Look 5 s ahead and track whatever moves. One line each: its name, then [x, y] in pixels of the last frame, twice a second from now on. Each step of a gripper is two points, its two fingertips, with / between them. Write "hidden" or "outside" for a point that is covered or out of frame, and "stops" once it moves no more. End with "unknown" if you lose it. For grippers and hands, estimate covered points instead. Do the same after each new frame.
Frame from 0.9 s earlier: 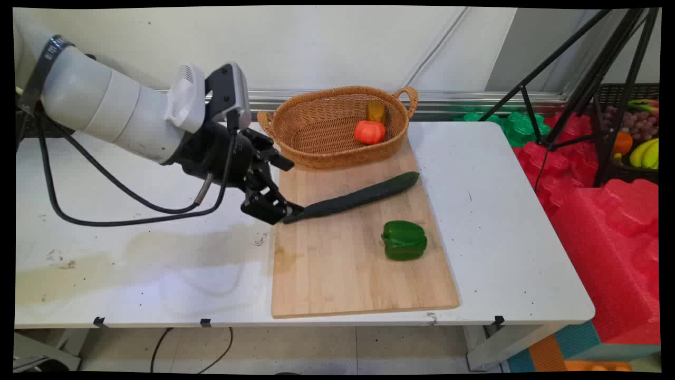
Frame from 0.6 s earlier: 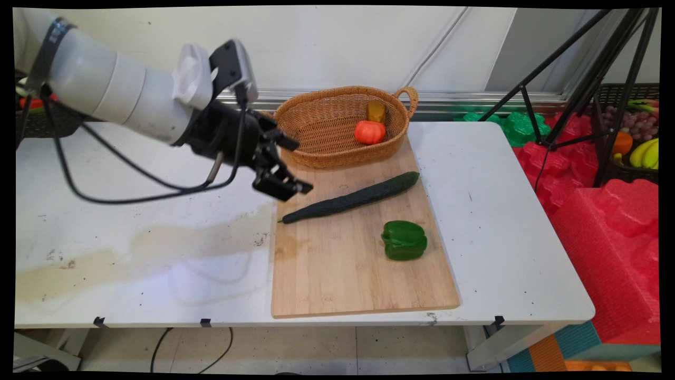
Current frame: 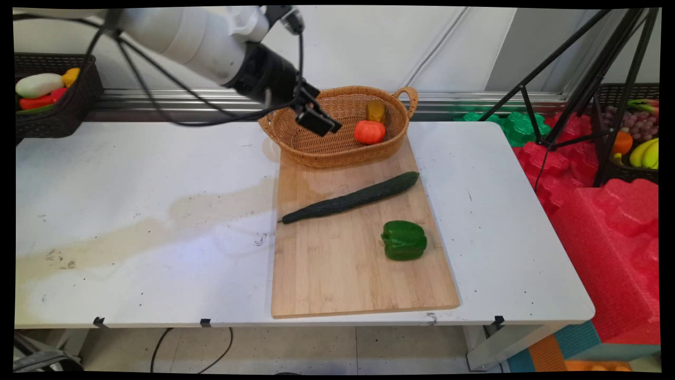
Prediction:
yellow-brown potato: [376, 113] [376, 113] [376, 113] [376, 113] [376, 113] [376, 113] [375, 113] [374, 111] [369, 106] [366, 107] [365, 127]
black two-finger gripper: [321, 98]/[339, 129] [338, 93]/[352, 110] [350, 95]/[360, 106] [359, 98]/[369, 107] [367, 101]/[379, 109] [374, 105]/[387, 111] [374, 109]/[389, 114] [371, 108]/[386, 113] [367, 102]/[382, 106] [365, 102]/[380, 107] [365, 121]/[376, 131]

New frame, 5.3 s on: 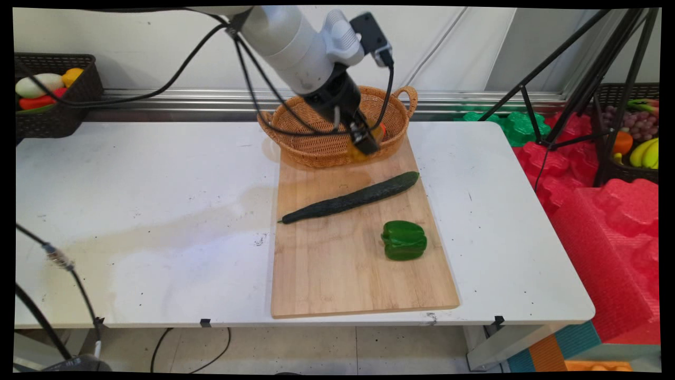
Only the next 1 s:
yellow-brown potato: [365, 144] [352, 190] [332, 213]
black two-finger gripper: [365, 137]/[372, 151] [353, 184]/[355, 202] [333, 208]/[333, 228]

